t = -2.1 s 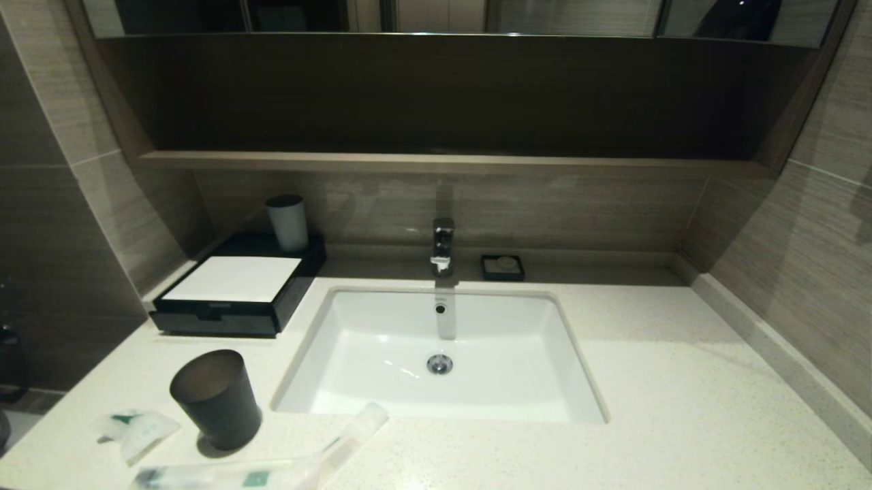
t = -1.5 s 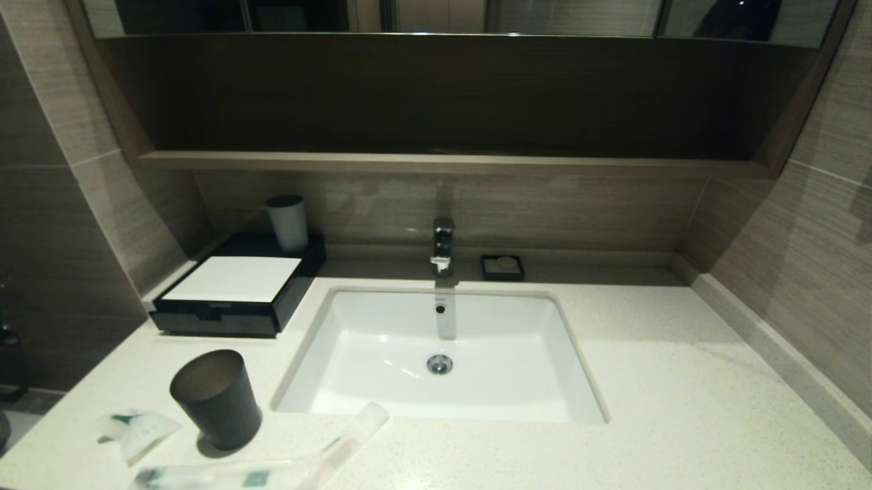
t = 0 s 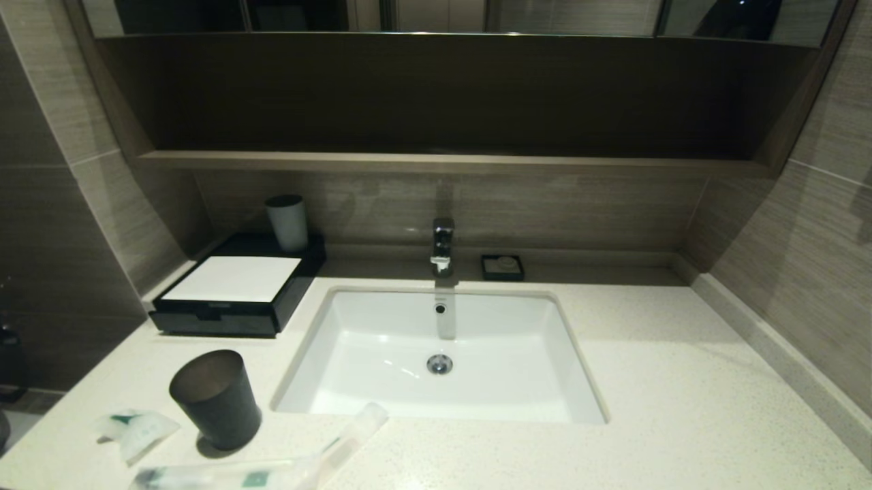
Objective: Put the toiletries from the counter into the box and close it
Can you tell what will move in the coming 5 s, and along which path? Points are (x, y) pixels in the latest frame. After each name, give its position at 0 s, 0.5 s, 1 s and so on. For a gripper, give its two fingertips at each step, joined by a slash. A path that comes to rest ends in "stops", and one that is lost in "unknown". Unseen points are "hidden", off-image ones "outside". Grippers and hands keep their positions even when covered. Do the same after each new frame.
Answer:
robot's left gripper: outside (75, 298)/(78, 298) (151, 315)/(153, 315) (177, 311)/(179, 311) (156, 322)/(159, 322) (185, 338)/(187, 338) (182, 368)/(233, 367) (174, 372)/(256, 371) (148, 324)/(246, 324) (102, 413)/(213, 408) (96, 401)/(205, 380)

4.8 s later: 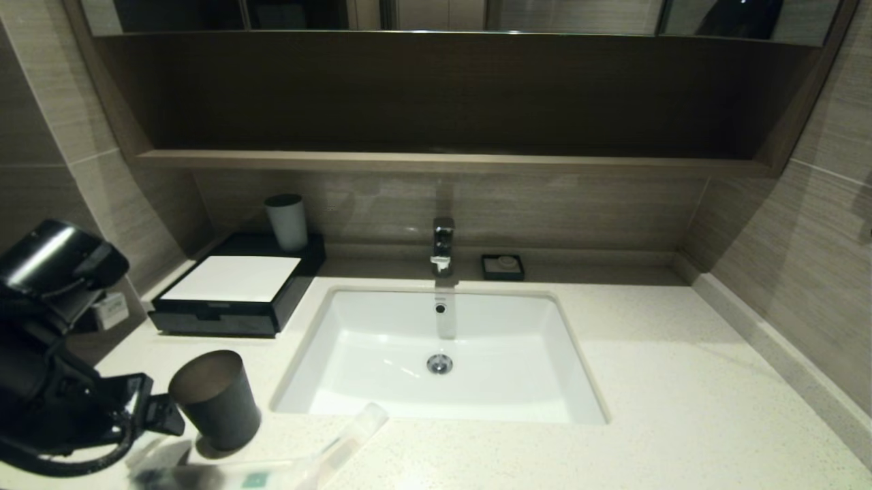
black cup: (217, 400) (217, 400) (217, 400) (217, 400) (216, 401) (209, 407) (186, 376) (149, 277) (127, 215) (130, 258) (159, 263)
robot's left gripper: (98, 424)/(206, 407) (100, 385)/(208, 363) (119, 386)/(219, 362) (128, 397)/(224, 372) (159, 399)/(246, 372) (170, 404)/(215, 391) (177, 379)/(180, 378) (133, 251)/(136, 250) (104, 197)/(106, 196) (117, 243)/(120, 243) (150, 245)/(152, 244)

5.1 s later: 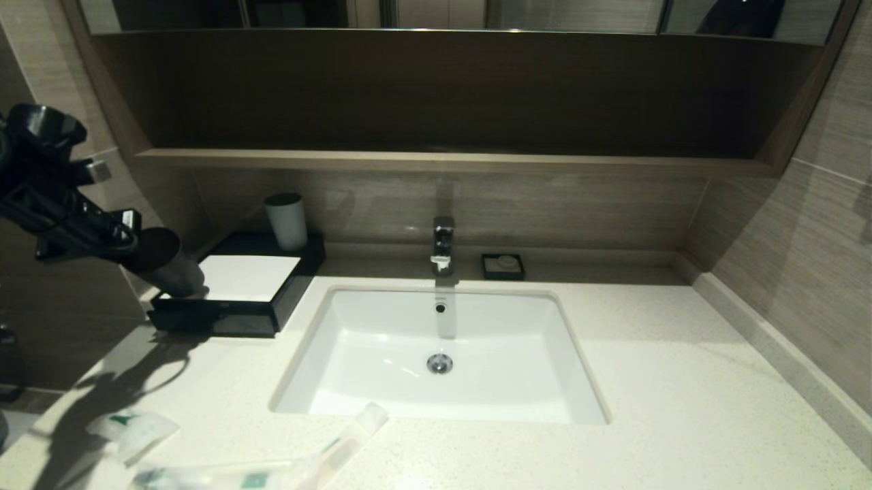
black cup: (163, 263) (173, 263) (183, 263) (182, 268) (151, 270) (99, 313) (93, 331) (97, 347) (102, 356) stops
robot's left gripper: (154, 245)/(156, 244) (171, 242)/(173, 241) (176, 244)/(178, 243) (173, 249)/(175, 249) (140, 251)/(142, 251) (83, 296)/(86, 296) (73, 312)/(76, 311) (83, 328)/(86, 328) (94, 335)/(97, 334) (100, 342)/(103, 341) (70, 340)/(119, 326)

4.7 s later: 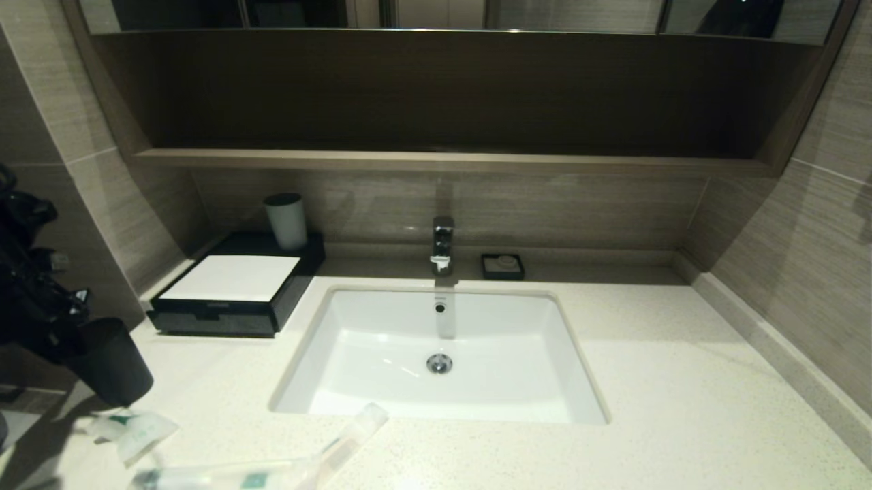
robot's left gripper: (94, 344)/(110, 340) (57, 331)/(118, 314) (27, 301)/(80, 288) (7, 313)/(10, 312) (25, 337)/(27, 336) outside/(34, 335) (5, 364)/(82, 356) (33, 358)/(118, 352) (38, 344)/(125, 337) (52, 348)/(138, 341) (63, 349)/(145, 342)

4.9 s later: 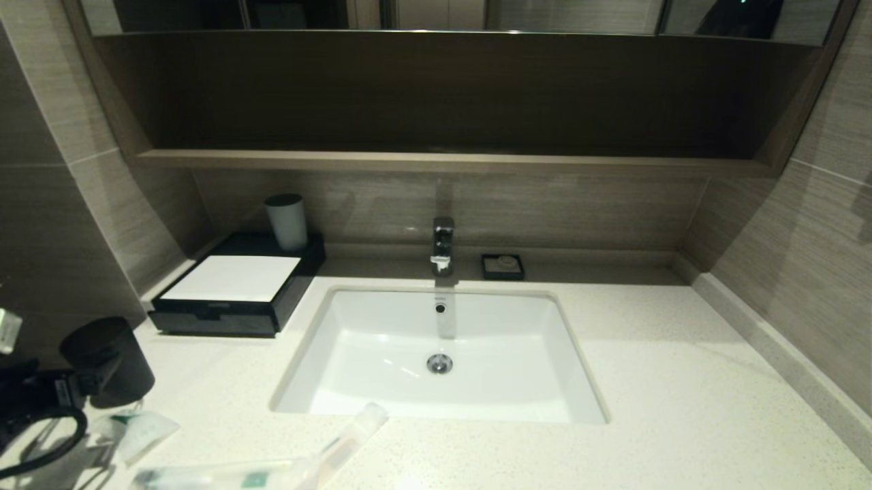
black cup: (108, 361) (109, 357) (110, 353) (110, 349) (108, 348) (108, 348) (108, 348) (108, 347) (113, 340) (121, 333) (120, 331)
robot's left gripper: (60, 348)/(143, 341) (76, 357)/(154, 350) (92, 354)/(150, 349) (122, 350)/(124, 350) (108, 349)/(116, 348) (75, 344)/(129, 339) (65, 341)/(137, 333) (73, 337)/(148, 329) (96, 336)/(165, 331) (123, 330)/(144, 329) (133, 332)/(135, 332)

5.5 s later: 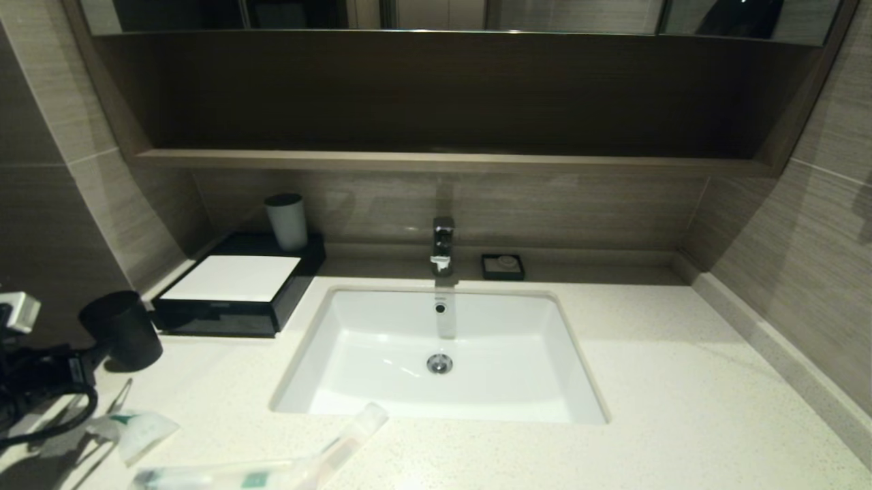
black cup: (120, 331) (120, 331) (120, 328) (120, 328) (120, 328) (120, 328) (119, 324) (112, 306) (102, 254) (131, 230) (163, 239)
robot's left gripper: (95, 333)/(137, 329) (83, 325)/(145, 319) (100, 321)/(165, 316) (104, 309)/(169, 304) (112, 310)/(175, 306) (116, 309)/(176, 306) (133, 309)/(168, 307) (115, 288)/(152, 287) (92, 238)/(134, 235) (132, 209)/(168, 206) (168, 218)/(199, 214)

